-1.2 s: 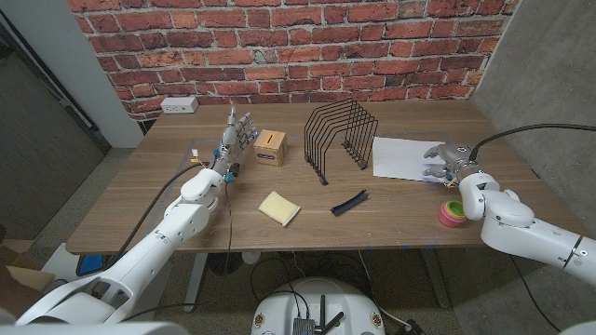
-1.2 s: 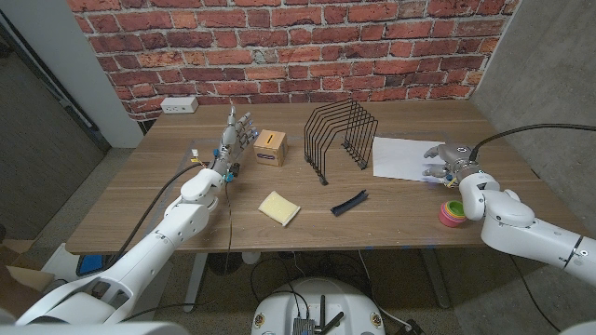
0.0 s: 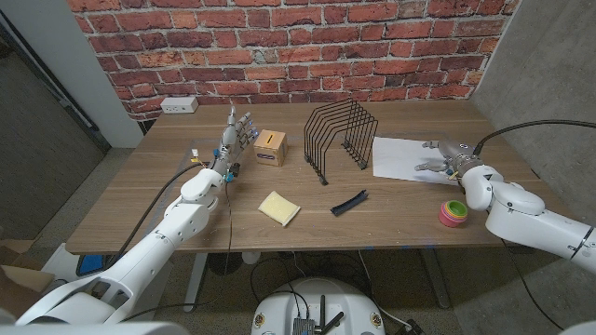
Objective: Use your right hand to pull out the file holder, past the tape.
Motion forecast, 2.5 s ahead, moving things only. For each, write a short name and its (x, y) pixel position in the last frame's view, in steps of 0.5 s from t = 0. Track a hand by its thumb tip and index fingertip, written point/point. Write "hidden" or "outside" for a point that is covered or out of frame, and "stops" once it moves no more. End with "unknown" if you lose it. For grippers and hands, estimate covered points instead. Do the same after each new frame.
right robot hand: (415, 168)/(423, 145) (410, 158)/(421, 138) (404, 148)/(417, 129) (399, 140)/(413, 125) (397, 132)/(409, 121) (394, 124)/(404, 117)

